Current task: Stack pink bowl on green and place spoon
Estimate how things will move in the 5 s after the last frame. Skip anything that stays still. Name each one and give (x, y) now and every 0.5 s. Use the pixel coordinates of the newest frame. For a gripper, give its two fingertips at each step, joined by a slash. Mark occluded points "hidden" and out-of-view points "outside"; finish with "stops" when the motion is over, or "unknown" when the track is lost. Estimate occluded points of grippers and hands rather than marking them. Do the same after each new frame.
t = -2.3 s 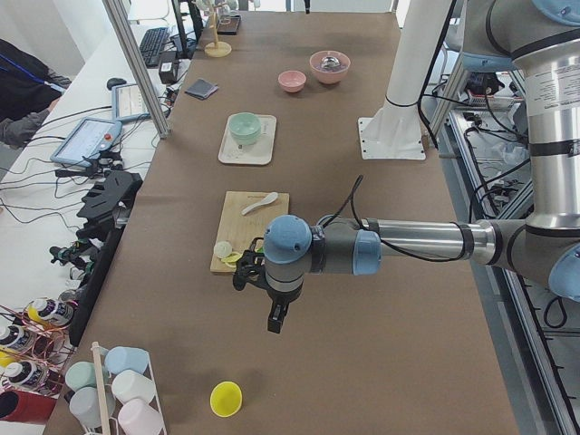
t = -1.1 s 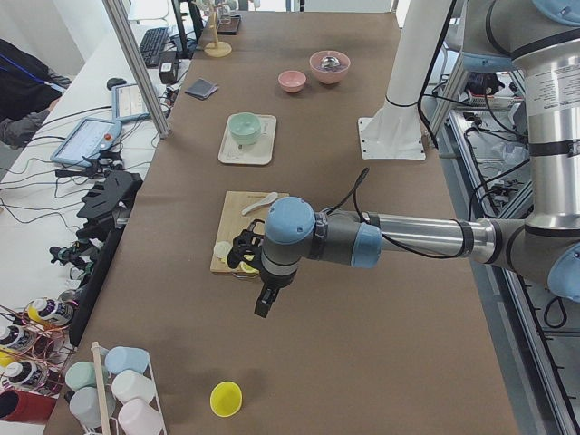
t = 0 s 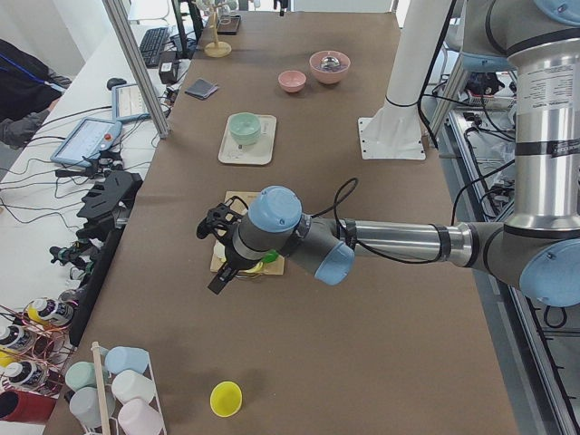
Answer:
small pink bowl: (292, 81) (292, 81) (292, 81) (291, 81) (287, 81) (284, 81) (275, 85) (258, 98) (241, 110) (239, 118) (242, 123)
robot's right gripper: (284, 19)/(278, 13) (282, 48)/(277, 42) (283, 68)/(278, 60) (285, 78)/(281, 70) (284, 78)/(283, 75) (283, 76)/(283, 76) (273, 75)/(273, 75) (257, 80)/(257, 80) (241, 99)/(242, 98) (243, 110)/(243, 109) (246, 113)/(246, 113)

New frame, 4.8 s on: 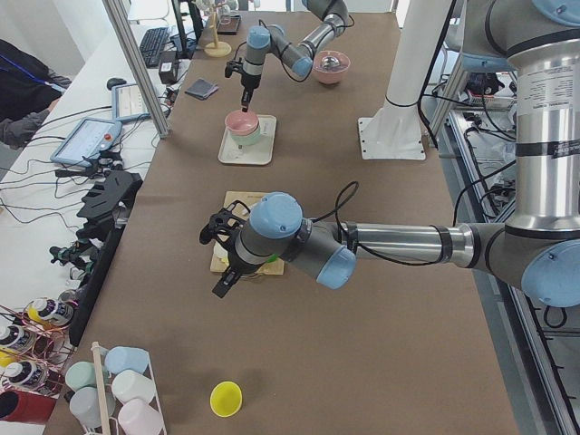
white spoon: hidden hidden hidden hidden hidden hidden (260, 202) (260, 202) (260, 202) (259, 194) (255, 179)
robot's left gripper: (220, 289)/(242, 262) (221, 289)/(242, 262) (221, 289)/(242, 262) (220, 287)/(240, 260) (227, 263)/(237, 234) (235, 227)/(235, 202) (251, 209)/(246, 189) (259, 214)/(253, 197) (256, 212)/(253, 205) (254, 206)/(253, 203) (250, 181)/(249, 178)
robot's right gripper: (245, 113)/(245, 112) (246, 113)/(246, 113) (246, 113)/(246, 112) (241, 112)/(244, 106) (238, 99)/(241, 88) (238, 73)/(237, 63) (245, 50)/(244, 40) (259, 27)/(260, 19) (263, 24)/(264, 16) stops

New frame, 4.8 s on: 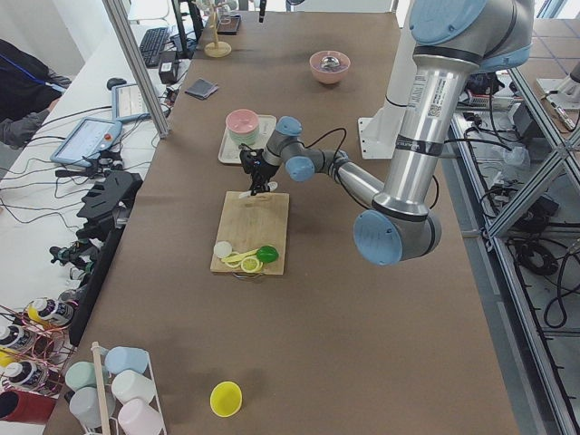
white spoon: (258, 189) (249, 161) (240, 133) (237, 127) stops
robot's left gripper: (252, 194)/(251, 191) (245, 154)/(244, 151) (234, 131)/(232, 128) (237, 128)/(236, 125) (243, 129)/(235, 118) (254, 134)/(247, 120) (258, 157)/(261, 143) (239, 204)/(253, 189) (240, 282)/(259, 259) (266, 333)/(281, 303) (279, 331)/(284, 297)
robot's right gripper: (264, 24)/(266, 16) (270, 25)/(272, 17) (272, 23)/(273, 16) (272, 23)/(274, 15) (273, 23)/(274, 15) (273, 21)/(275, 13) (277, 18)/(278, 10) (280, 17)/(281, 9) stops

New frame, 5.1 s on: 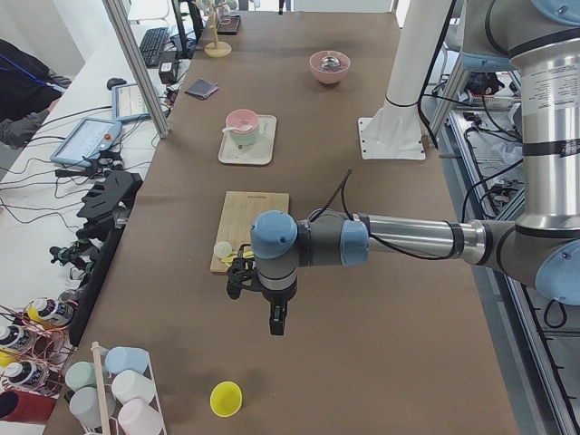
robot's left gripper: (280, 328)/(284, 294) (278, 312)/(281, 278) (278, 308)/(282, 275) (280, 309)/(284, 276) (283, 311)/(286, 277) (282, 310)/(286, 277) stops
robot's right gripper: (284, 17)/(285, 9) (291, 12)/(291, 3) (296, 10)/(296, 1) (303, 13)/(303, 5) stops

